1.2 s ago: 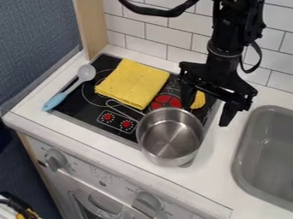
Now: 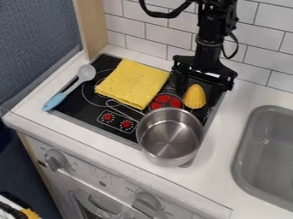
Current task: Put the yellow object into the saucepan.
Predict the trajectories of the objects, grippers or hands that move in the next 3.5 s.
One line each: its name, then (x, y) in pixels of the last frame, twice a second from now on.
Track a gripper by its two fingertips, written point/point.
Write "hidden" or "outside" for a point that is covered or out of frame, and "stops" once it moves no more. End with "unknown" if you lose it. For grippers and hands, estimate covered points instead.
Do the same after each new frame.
yellow toy corn: (195, 97) (195, 95) (191, 89) (171, 112) (166, 127) (169, 135) (170, 140) (170, 140)
black robot gripper: (179, 96)/(210, 106) (178, 96)/(206, 105) (176, 93)/(203, 101) (155, 115)/(183, 126) (150, 129)/(180, 141) (152, 136)/(183, 148) (154, 134)/(188, 148) (159, 118)/(194, 136)

